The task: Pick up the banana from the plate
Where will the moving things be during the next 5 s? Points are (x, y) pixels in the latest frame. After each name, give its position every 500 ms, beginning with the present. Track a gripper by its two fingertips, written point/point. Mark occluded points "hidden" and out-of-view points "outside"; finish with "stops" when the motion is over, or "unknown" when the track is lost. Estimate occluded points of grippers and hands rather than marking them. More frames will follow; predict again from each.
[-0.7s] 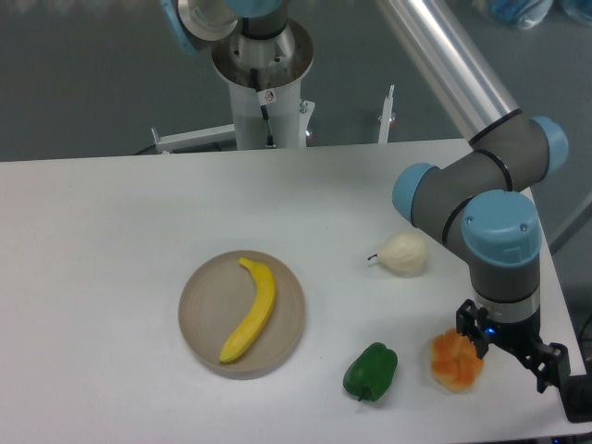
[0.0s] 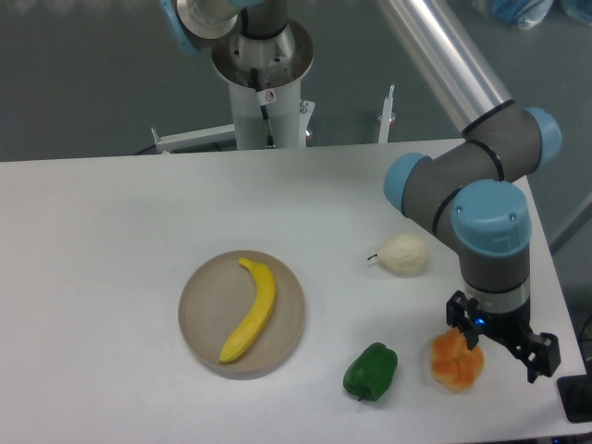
yellow banana: (255, 311) (255, 311) (255, 311) (255, 311) (255, 311) (255, 312) (256, 314) (268, 313) (340, 305) (387, 309) (423, 316)
gripper: (536, 378)/(479, 348) (443, 320)/(384, 303) (345, 308)/(291, 298) (298, 304)/(249, 295) (285, 311)/(237, 301) (274, 314)/(243, 307) (268, 314)/(249, 310) (276, 316)/(260, 312) (356, 303)/(339, 298) (430, 309)/(410, 302) (442, 321)/(422, 313)

